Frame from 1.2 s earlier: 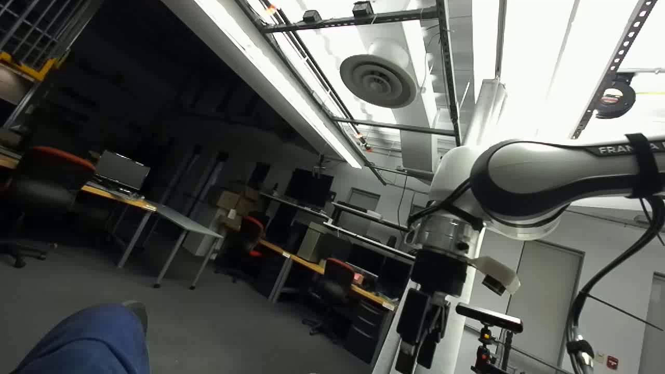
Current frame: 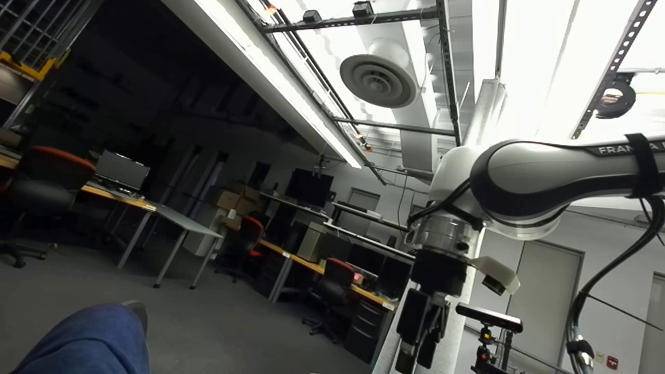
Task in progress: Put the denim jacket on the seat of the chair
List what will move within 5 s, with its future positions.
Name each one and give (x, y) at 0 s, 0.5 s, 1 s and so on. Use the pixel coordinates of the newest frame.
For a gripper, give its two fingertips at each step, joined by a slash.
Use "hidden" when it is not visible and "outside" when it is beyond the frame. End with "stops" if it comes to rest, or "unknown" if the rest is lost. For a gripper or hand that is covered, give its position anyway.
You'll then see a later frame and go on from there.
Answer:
gripper: (423, 364)/(404, 372) (423, 364)/(404, 372) (417, 360)/(399, 368) (386, 364)/outside (334, 364)/outside (323, 365)/outside outside outside outside outside outside

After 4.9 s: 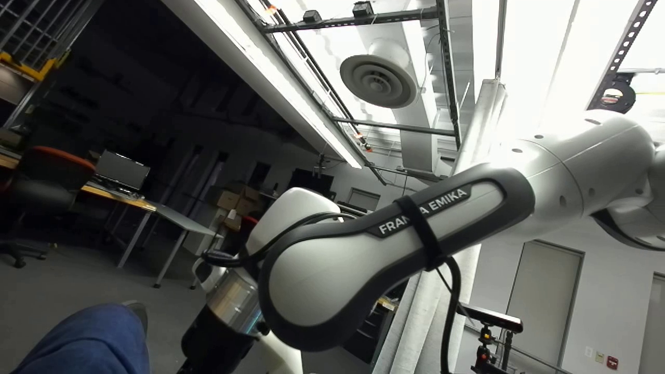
blue denim jacket: (91, 346) (91, 346) (108, 343) (161, 324) (191, 299) (204, 291) (245, 289) (292, 302) (297, 314) (290, 332) hidden
gripper: outside outside outside (237, 248)/(236, 248) (287, 193)/(287, 192) (313, 174)/(312, 173) (349, 179)/(348, 178) (343, 192)/(342, 192) (331, 210)/(331, 210) (333, 237)/(333, 237) (347, 237)/(345, 236)

